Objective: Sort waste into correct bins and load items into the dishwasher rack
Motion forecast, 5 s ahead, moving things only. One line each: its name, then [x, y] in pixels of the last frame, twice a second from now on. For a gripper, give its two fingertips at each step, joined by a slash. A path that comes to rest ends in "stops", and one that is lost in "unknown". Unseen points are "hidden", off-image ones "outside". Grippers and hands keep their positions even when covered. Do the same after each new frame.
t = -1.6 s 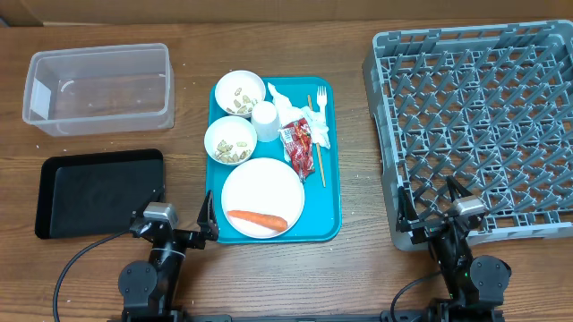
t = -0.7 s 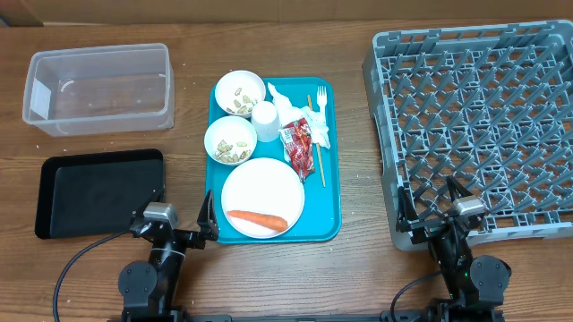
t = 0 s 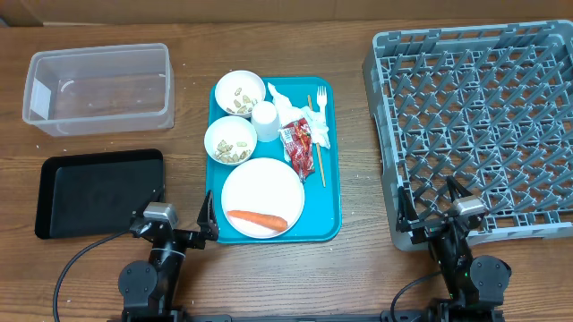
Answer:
orange carrot: [259, 219] [259, 219] [259, 219] [259, 219] [259, 219] [259, 219] [260, 218] [263, 214] [265, 211] [263, 207] [200, 157]
robot's left gripper: [164, 188]/[209, 192] [181, 186]/[221, 195] [190, 184]/[228, 195] [215, 174]/[246, 162] [230, 206]/[264, 175] [255, 225]/[281, 191] [260, 225]/[281, 197] [256, 215]/[269, 197] [264, 216]/[273, 204] [262, 212]/[268, 205] [201, 160]/[207, 152]

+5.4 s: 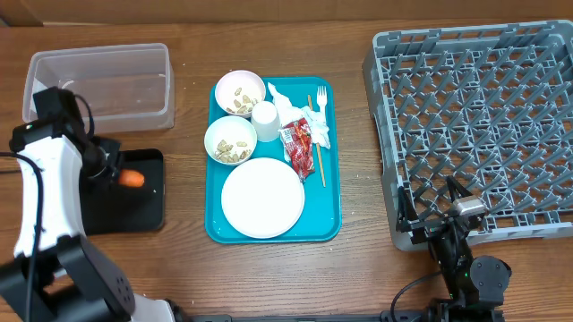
orange carrot: [115, 175] [105, 215] [103, 221] stops
white bowl: [230, 140] [230, 140] [230, 140] [230, 140] [230, 140] [230, 140] [230, 138] [228, 131] [193, 134] [135, 144] [123, 156]
robot's left gripper: [116, 181]/[119, 172] [110, 222]/[117, 185] [89, 198]/[107, 156] [213, 140]/[254, 130] [231, 140]/[260, 142] [237, 149]/[259, 153] [246, 149]/[253, 151] [250, 142]/[250, 142] [235, 118]/[235, 118] [147, 118]/[148, 118] [114, 158]/[114, 158]

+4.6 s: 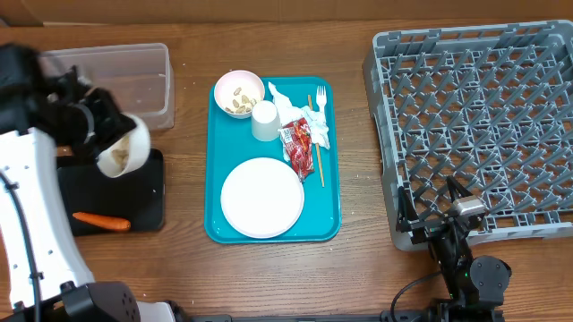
white bowl: [124, 146] [123, 159] [122, 169] [120, 168] [119, 166] [122, 162] [142, 145] [169, 139] [199, 140] [230, 140] [230, 140]
robot's left gripper: [134, 125]/[134, 125] [114, 161]/[114, 161] [118, 157]/[118, 157] [120, 151]/[120, 151] [106, 156]/[106, 156] [98, 155]/[98, 155] [109, 146]/[109, 146] [222, 128]/[222, 128] [240, 138]/[240, 138] [239, 140]/[251, 141] [216, 79]/[250, 77]

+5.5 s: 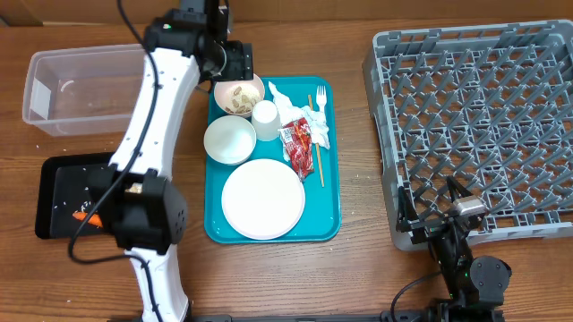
pink bowl: [240, 94] [240, 94] [240, 94] [240, 94] [241, 84] [217, 59] [177, 45] [111, 132] [83, 179] [52, 186] [40, 185]
robot's left gripper: [215, 73]/[250, 69] [206, 83]/[236, 83] [211, 102]/[233, 102] [214, 95]/[227, 95] [220, 93]/[220, 93] [205, 61]/[205, 61] [137, 50]/[138, 50] [73, 150]/[73, 150] [58, 187]/[58, 187] [40, 204]/[40, 204] [31, 184]/[31, 184]

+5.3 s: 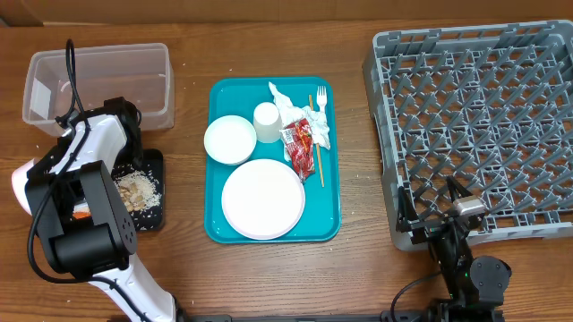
pink bowl: [32, 185] [32, 184] [27, 192] [128, 107] [167, 98] [203, 94] [232, 92] stops
robot's left gripper: [29, 178]/[29, 178] [29, 176]/[30, 176] [21, 193]/[21, 193] [96, 119]/[96, 119] [203, 64]/[203, 64] [214, 82]/[214, 82] [206, 98]/[209, 96] [209, 102]/[214, 101] [209, 72]/[252, 64] [258, 97]/[302, 107] [301, 134]/[336, 139]

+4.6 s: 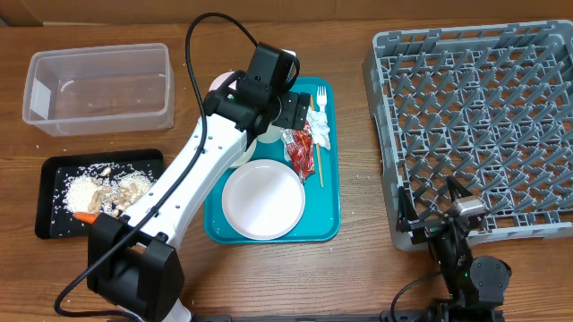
red wrapper: [298, 148] [298, 148] [298, 148] [298, 148] [299, 150] [300, 152] [277, 122] [201, 86] [103, 103] [111, 105] [111, 105]
robot's left gripper: [259, 97]/[300, 106] [301, 140]/[338, 142] [297, 151]/[329, 149] [296, 150]/[324, 148] [303, 148]/[318, 148] [308, 151]/[308, 151] [321, 121]/[321, 121] [187, 61]/[187, 60] [79, 92]/[106, 55] [158, 52]/[198, 33] [317, 116]/[354, 133]

